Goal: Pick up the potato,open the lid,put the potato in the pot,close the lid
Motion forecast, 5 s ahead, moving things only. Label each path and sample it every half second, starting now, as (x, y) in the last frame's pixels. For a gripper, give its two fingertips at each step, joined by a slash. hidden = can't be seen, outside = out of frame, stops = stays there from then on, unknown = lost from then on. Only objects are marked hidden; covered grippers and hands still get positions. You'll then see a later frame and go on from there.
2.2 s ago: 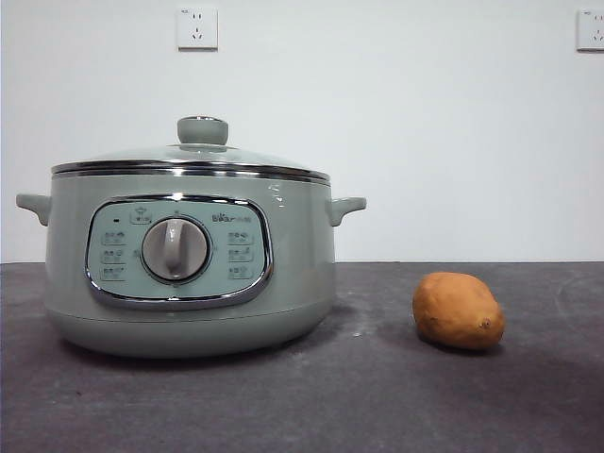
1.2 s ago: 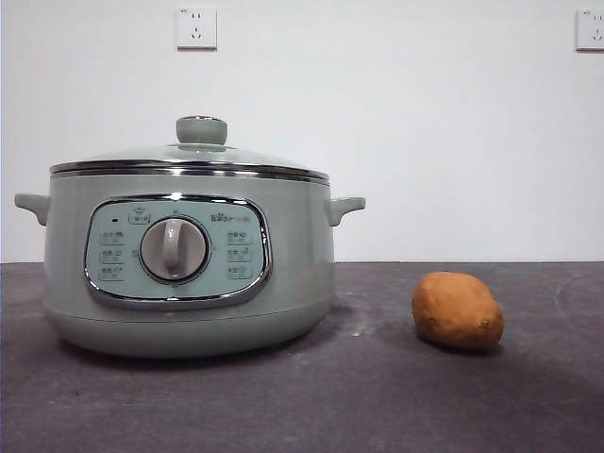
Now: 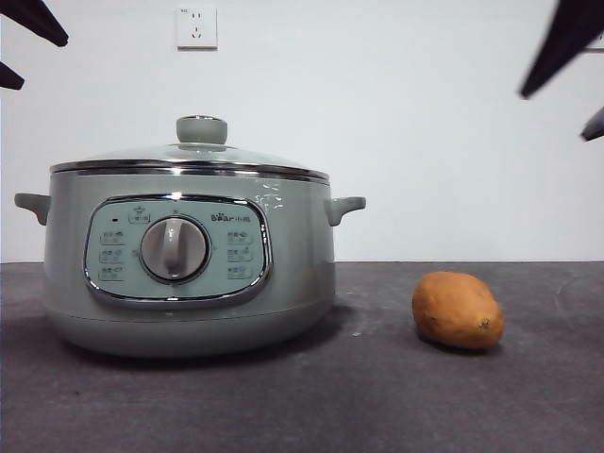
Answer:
orange-brown potato: (458, 310) (458, 311) (454, 311) (487, 225) (504, 171) (504, 171) (474, 147) (330, 74) (212, 156) hidden hidden
glass pot lid with knob: (192, 157) (192, 157) (192, 157) (192, 157) (192, 157) (192, 157) (137, 44) hidden hidden hidden hidden
left gripper: (22, 85)/(65, 42) (22, 85)/(65, 42) (14, 91)/(60, 51) (74, 91)/(117, 53) (181, 126)/(226, 109) (184, 141)/(232, 133) outside outside outside outside outside
right gripper: (523, 95)/(583, 138) (397, 224)/(488, 233) (407, 318)/(483, 309) (436, 235)/(521, 226) (450, 181)/(541, 173) (450, 181)/(541, 173) (425, 157)/(512, 147) (289, 73)/(363, 86) (175, 157)/(240, 167) (151, 242)/(224, 250) (190, 143)/(267, 160)

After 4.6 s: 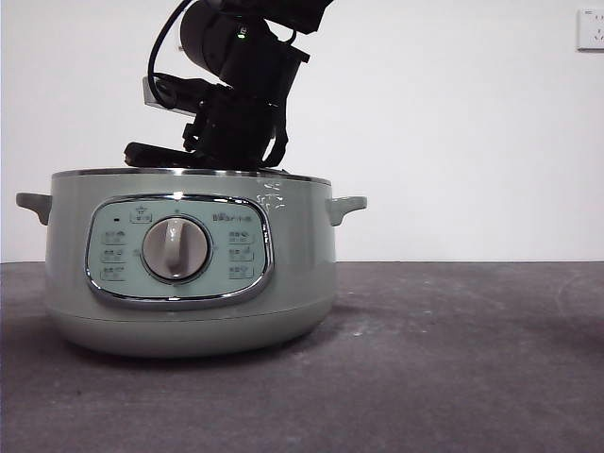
glass pot lid with knob: hidden hidden (173, 78) (193, 126) (197, 154) (191, 157) stops
left gripper: outside outside (165, 47)/(215, 41) (186, 103)/(235, 97) (191, 138)/(239, 131) (182, 135)/(236, 126) (180, 127)/(241, 114) outside outside outside outside
right gripper: (151, 257)/(226, 264) (201, 110)/(279, 130) outside outside outside outside outside outside (502, 80)/(508, 89) (527, 142)/(537, 153) (527, 142)/(537, 153)

